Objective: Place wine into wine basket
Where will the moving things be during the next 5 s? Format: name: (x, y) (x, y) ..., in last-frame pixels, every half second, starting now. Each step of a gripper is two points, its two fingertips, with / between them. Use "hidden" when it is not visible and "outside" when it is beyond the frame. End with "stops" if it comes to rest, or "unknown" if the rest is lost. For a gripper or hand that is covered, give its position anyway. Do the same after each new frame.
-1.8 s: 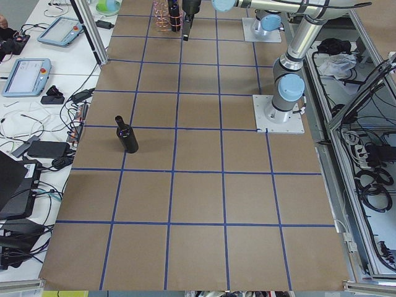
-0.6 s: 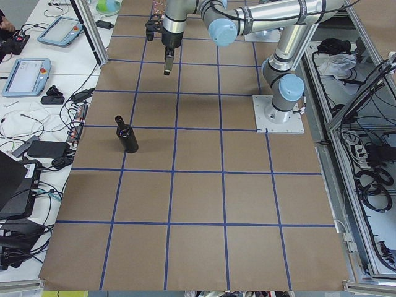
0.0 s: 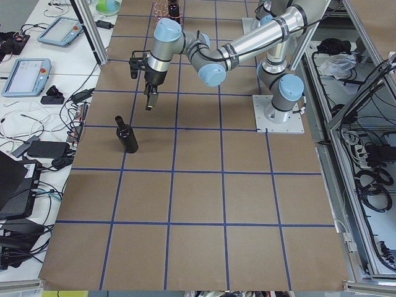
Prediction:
dark wine bottle: (127, 136) (127, 136) (127, 136) (127, 136) (127, 136) (127, 136) (129, 134) (135, 121) (142, 108) (157, 87) (172, 65)
robot's left gripper: (148, 109)/(146, 95) (135, 125)/(133, 112) (123, 126)/(124, 112) (121, 129)/(124, 115) (119, 132)/(122, 118) (117, 129)/(121, 116) (118, 127)/(120, 120) (119, 121)/(121, 116) (132, 94)/(134, 89) (151, 68)/(152, 63) (166, 50)/(167, 45)

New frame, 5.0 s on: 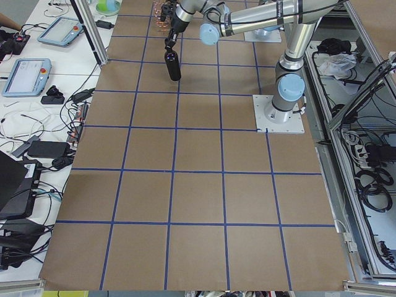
dark wine bottle: (173, 64) (177, 64) (181, 64) stops
robot's left gripper: (167, 50)/(167, 45) (174, 49)/(174, 45) (175, 50)/(175, 46) (175, 51)/(175, 47) (174, 51)/(174, 47) (173, 50)/(173, 47) (173, 52)/(173, 48) (173, 52)/(173, 47) (172, 50)/(172, 39) (172, 44)/(171, 32) (173, 56)/(173, 42)

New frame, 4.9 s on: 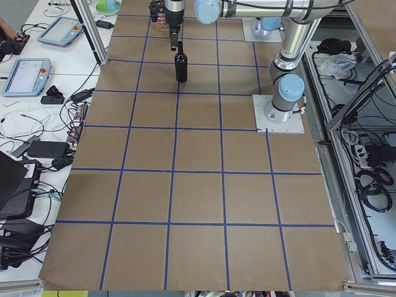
robot's left gripper: (173, 51)/(173, 38) (174, 72)/(173, 57) (177, 84)/(175, 69) (178, 86)/(176, 71) (179, 90)/(177, 74) (179, 91)/(178, 76) stops
robot's right gripper: outside outside (182, 7)/outside (180, 20)/(181, 11) (182, 31)/(183, 22) (182, 41)/(183, 32) (180, 47)/(181, 38) (179, 53)/(180, 43) (179, 55)/(180, 46) (179, 54)/(180, 50) (179, 54)/(179, 51)

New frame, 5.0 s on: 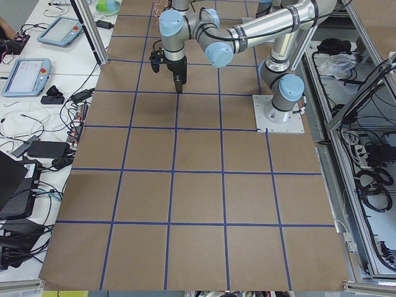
dark wine bottle: (181, 65) (179, 46) (177, 27) (176, 19) (175, 14) (174, 9) hidden hidden hidden hidden hidden
robot's left gripper: (180, 93)/(178, 77) (179, 87)/(178, 72) (181, 64)/(180, 50) (185, 40)/(188, 29) (187, 26)/(190, 15) (183, 32)/(184, 20) (180, 36)/(181, 22) (179, 43)/(179, 30) (179, 46)/(180, 32) stops
robot's right gripper: (179, 54)/(179, 51) (177, 45)/(176, 42) (174, 16)/(174, 12) outside outside outside outside outside outside outside outside

